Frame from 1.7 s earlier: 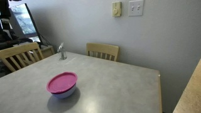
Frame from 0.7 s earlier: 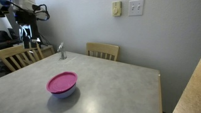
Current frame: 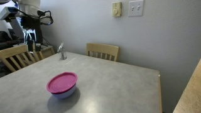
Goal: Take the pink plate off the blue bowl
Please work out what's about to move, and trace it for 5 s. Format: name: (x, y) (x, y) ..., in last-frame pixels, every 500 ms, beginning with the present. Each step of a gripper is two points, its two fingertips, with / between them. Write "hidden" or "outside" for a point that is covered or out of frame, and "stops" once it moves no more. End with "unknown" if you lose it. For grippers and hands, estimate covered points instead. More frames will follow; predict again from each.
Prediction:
gripper: (38, 51)/(31, 51) (62, 58)/(55, 56) (62, 64)/(57, 60) (58, 67)/(58, 61) (56, 69)/(59, 63) (61, 72)/(64, 65) (63, 75)/(65, 68) (64, 76)/(66, 72) (65, 74)/(65, 73) (65, 74)/(65, 73) (65, 73)/(65, 72)

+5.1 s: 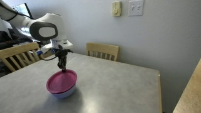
pink plate: (62, 81) (57, 80) (55, 75) (53, 70) (55, 68) (58, 69) (54, 69) (51, 69) (49, 70) (52, 71) (56, 71)
gripper: (64, 72)/(64, 71) (59, 70)/(59, 69) (56, 66)/(57, 65) (54, 61)/(54, 60) (55, 62)/(54, 61) (57, 63)/(56, 62) (62, 61)/(61, 61) (58, 62)/(58, 61) (42, 66)/(42, 65) (48, 66)/(48, 66) (53, 67)/(53, 67)

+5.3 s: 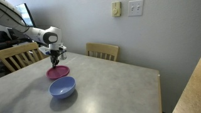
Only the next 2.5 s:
gripper: (54, 68)/(54, 67) (56, 68)/(54, 66) (55, 64)/(52, 60) (55, 58)/(52, 54) (51, 57)/(49, 53) (51, 57)/(49, 53)

